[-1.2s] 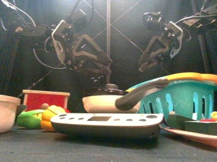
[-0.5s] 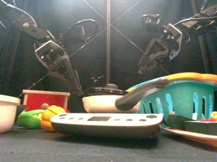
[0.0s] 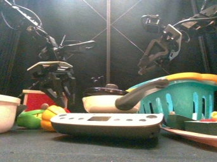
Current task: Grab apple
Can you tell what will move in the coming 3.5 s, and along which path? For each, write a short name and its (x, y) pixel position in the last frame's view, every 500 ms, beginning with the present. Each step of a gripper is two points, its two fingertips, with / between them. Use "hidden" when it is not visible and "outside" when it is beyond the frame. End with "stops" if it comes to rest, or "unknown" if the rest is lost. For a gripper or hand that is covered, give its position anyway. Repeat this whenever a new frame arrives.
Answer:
robot's left gripper: (76, 99)/(65, 104) (74, 106)/(61, 113) (73, 109)/(60, 117) (72, 112)/(60, 120) (71, 108)/(60, 116) (65, 109)/(55, 118) (65, 114)/(55, 124) (62, 116)/(53, 125)
robot's right gripper: (140, 62)/(140, 71) (137, 64)/(138, 72) (137, 64)/(138, 72) (137, 64)/(138, 72) (137, 64)/(138, 72) (137, 64)/(138, 72) (135, 65)/(136, 73) (135, 65)/(136, 73)

